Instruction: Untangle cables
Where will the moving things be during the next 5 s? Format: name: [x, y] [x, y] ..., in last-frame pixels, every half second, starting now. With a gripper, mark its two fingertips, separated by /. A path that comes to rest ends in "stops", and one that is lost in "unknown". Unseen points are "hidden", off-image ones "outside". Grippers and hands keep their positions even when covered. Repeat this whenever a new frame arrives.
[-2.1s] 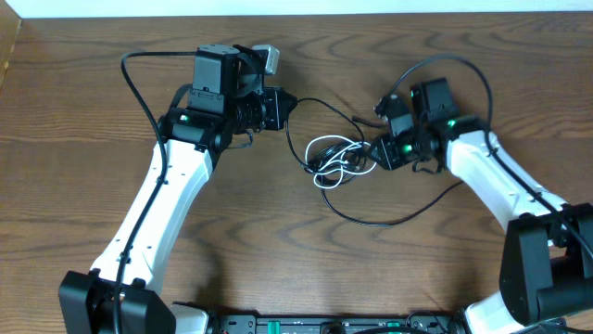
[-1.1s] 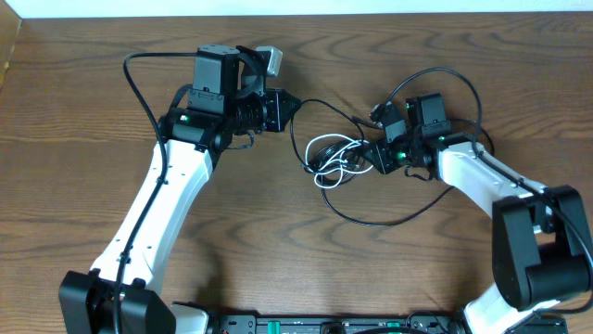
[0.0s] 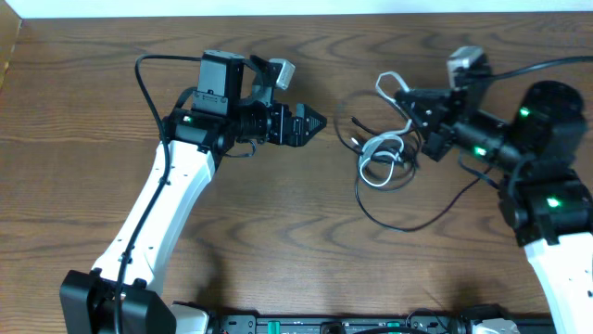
white cable: [385, 141] [423, 122] [438, 136] [423, 156] [410, 162] [410, 162] [410, 163] [409, 166] [406, 168] [395, 157] [376, 131]
coiled black cable: [381, 150] [392, 153] [393, 155] [392, 155] [392, 155] [392, 155] [392, 155] [391, 157] [391, 156] [386, 138] [373, 111]
loosely curved black cable: [423, 172] [429, 173] [430, 173] [430, 173] [430, 173] [430, 173] [430, 173] [429, 172] [427, 170] [421, 162] [414, 149]
robot's left gripper: [294, 114]/[326, 123] [323, 134]/[352, 147] [346, 144]/[373, 163] [332, 124]/[360, 140] [313, 115]/[341, 125] [300, 110]/[328, 117] [293, 111]/[320, 115] [297, 112]/[323, 116] [297, 112]/[323, 116] [300, 124]/[325, 130] [322, 126]/[330, 143]
robot's right gripper: [399, 94]/[399, 94] [461, 58]/[461, 58] [507, 95]/[507, 95] [490, 118]/[504, 123] [405, 126]/[428, 124] [378, 144]/[395, 141] [374, 152]/[391, 145] [373, 154]/[388, 146] [377, 160]/[377, 160] [377, 107]/[377, 107] [376, 87]/[376, 87]

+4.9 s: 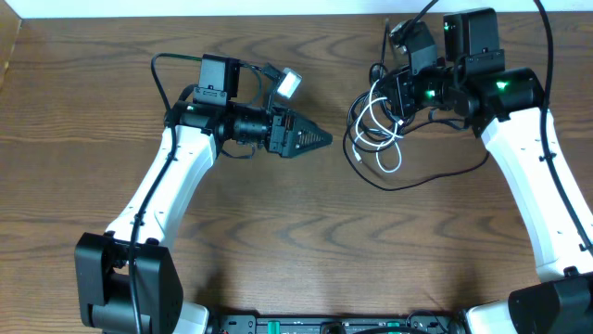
white cable: [377, 130] [371, 134] [367, 136] [362, 138] [354, 140] [339, 143] [345, 135] [317, 162] [302, 177] stops
coiled black cable: [376, 109] [365, 113] [358, 116] [353, 118] [340, 118] [315, 117] [307, 100] [277, 131] [263, 149] [256, 158] [253, 164]
loosely curved black cable: [415, 148] [410, 149] [408, 151] [406, 152] [404, 154] [402, 157] [407, 152] [393, 163] [385, 169] stops
robot's left gripper: [317, 126]/[330, 140] [324, 126]/[331, 146] [330, 126]/[340, 148] [332, 131]/[338, 142] [332, 133]/[332, 134] [287, 116]/[288, 116] [247, 101]/[248, 101] [190, 94]/[191, 95] [192, 96]/[193, 96] [191, 95]/[196, 99] [191, 99]/[202, 109]
robot's right gripper: [379, 86]/[379, 86] [365, 91]/[365, 91] [358, 95]/[358, 95] [351, 99]/[351, 99] [353, 99]/[353, 99] [384, 100]/[384, 100] [458, 108]/[458, 108] [474, 108]/[506, 119] [407, 120]/[436, 121] [363, 147]/[387, 144] [349, 155]/[373, 152]

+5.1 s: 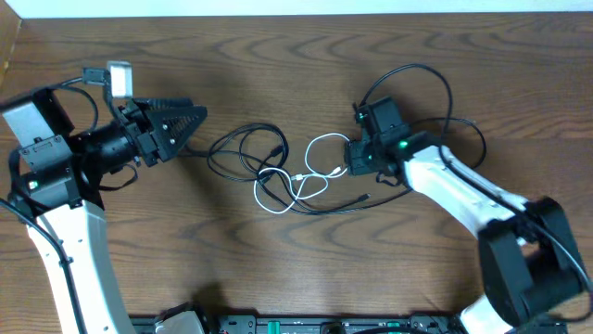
white cable: [304, 176] [304, 176] [297, 176] [300, 167] [422, 107] [492, 131] [433, 130] [431, 133] [428, 140] [427, 145] [427, 148]
coiled black cable: [253, 163] [253, 163] [253, 163] [254, 163] [283, 137] [368, 155] [372, 164] stops
loosely curved black cable: [385, 169] [385, 169] [385, 169] [385, 169] [400, 167] [430, 176] stops
robot's left gripper: [191, 103]/[204, 112] [189, 107]/[205, 116] [191, 111]/[206, 119] [194, 120]/[209, 127] [194, 121]/[210, 129] [206, 130]/[221, 139] [267, 146]/[281, 165] [313, 162]/[329, 183] [357, 176]/[366, 214] [375, 171]/[380, 212] [372, 177]/[376, 210]
robot's right gripper: [345, 157]/[369, 154] [340, 160]/[357, 158] [335, 155]/[335, 155] [337, 119]/[337, 119] [514, 76]/[514, 76] [570, 84]/[570, 84] [469, 73]/[469, 73] [460, 78]/[460, 78] [460, 94]/[460, 94] [459, 104]/[459, 104] [459, 108]/[459, 108]

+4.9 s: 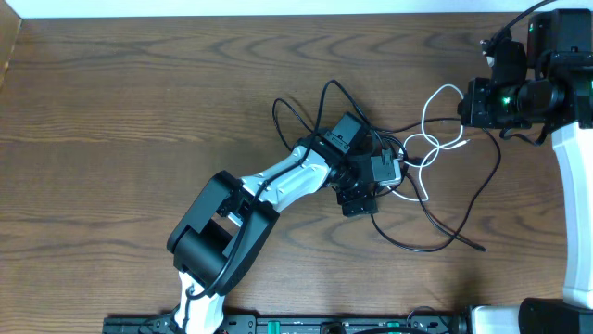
white cable: [427, 148] [427, 148] [427, 148] [427, 147] [427, 146] [421, 146] [406, 148] [373, 146] [356, 146] [352, 146] [372, 145]
coiled black cable: [373, 166] [373, 166] [373, 166] [373, 165] [373, 163] [367, 158] [355, 148] [327, 136] [319, 135] [317, 135] [321, 142]
loosely curved black cable: [430, 177] [430, 177] [430, 177] [430, 177] [430, 177] [429, 175] [426, 171] [414, 166] [407, 163] [406, 162] [408, 167]
robot's left gripper: [372, 175]/[377, 212] [372, 182]/[374, 203] [372, 185]/[374, 201] [370, 184]/[373, 206] [369, 186]/[372, 205] [367, 196]/[368, 197] [357, 143]/[357, 145] [313, 98]/[315, 100] [304, 93]/[306, 94] [307, 94]/[308, 96] [306, 107]/[307, 109]
robot's right gripper: [459, 108]/[459, 108] [459, 109]/[459, 109] [459, 109]/[459, 109] [459, 109]/[459, 109] [459, 108]/[459, 108] [459, 104]/[459, 105] [452, 102]/[482, 104] [389, 148]/[412, 148] [346, 170]/[367, 170] [340, 173]/[355, 174] [352, 164]/[352, 164]

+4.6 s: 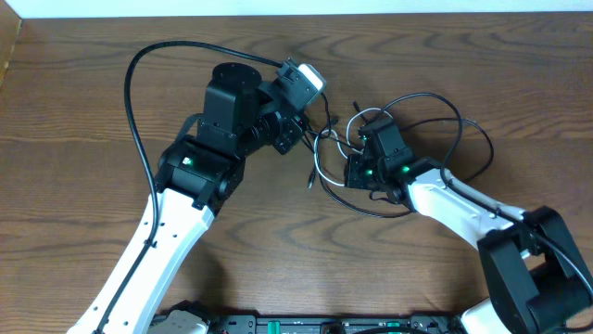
white cable: [352, 146] [378, 145] [411, 146] [457, 151] [536, 170] [545, 181] [566, 192] hidden hidden hidden [588, 222]
coiled black cable: [317, 135] [322, 144] [321, 150] [311, 148] [284, 143] [287, 159] stops
loosely curved black cable: [406, 162] [408, 169] [409, 172] [406, 171] [393, 166] stops
robot's left gripper: [308, 95]/[309, 96] [306, 113]/[307, 114] [309, 143]/[310, 144] [267, 134]/[268, 135] [237, 117]/[246, 120] [255, 113]/[280, 127] [251, 100]/[279, 118] [254, 103]/[283, 123] [265, 106]/[293, 127] stops
robot's right gripper: [347, 171]/[347, 171] [361, 151]/[361, 151] [483, 111]/[483, 111] [571, 119]/[571, 119] [591, 131]/[591, 131] outside outside outside outside outside outside

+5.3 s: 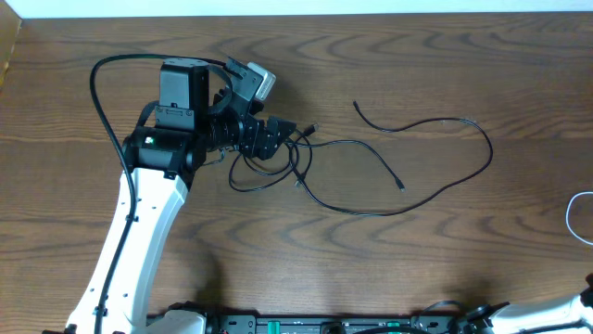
coiled black cable: [287, 160] [287, 160] [287, 160] [281, 153] [275, 147] stops
robot's left gripper: [264, 106]/[294, 127] [258, 98]/[293, 122] [227, 94]/[270, 107] [192, 99]/[240, 100] [143, 114]/[190, 101] [148, 114]/[195, 100] [153, 113]/[199, 100] [154, 114]/[200, 100] [154, 115]/[201, 102] [159, 116]/[205, 103] [161, 120]/[206, 107]
robot's right gripper: outside outside [483, 106]/[527, 117] [339, 139]/[371, 125] [306, 174]/[329, 161] [302, 196]/[324, 181] [310, 207]/[331, 191] [305, 202]/[325, 185] [300, 200]/[318, 181] [297, 205]/[314, 180] [308, 194]/[320, 177]

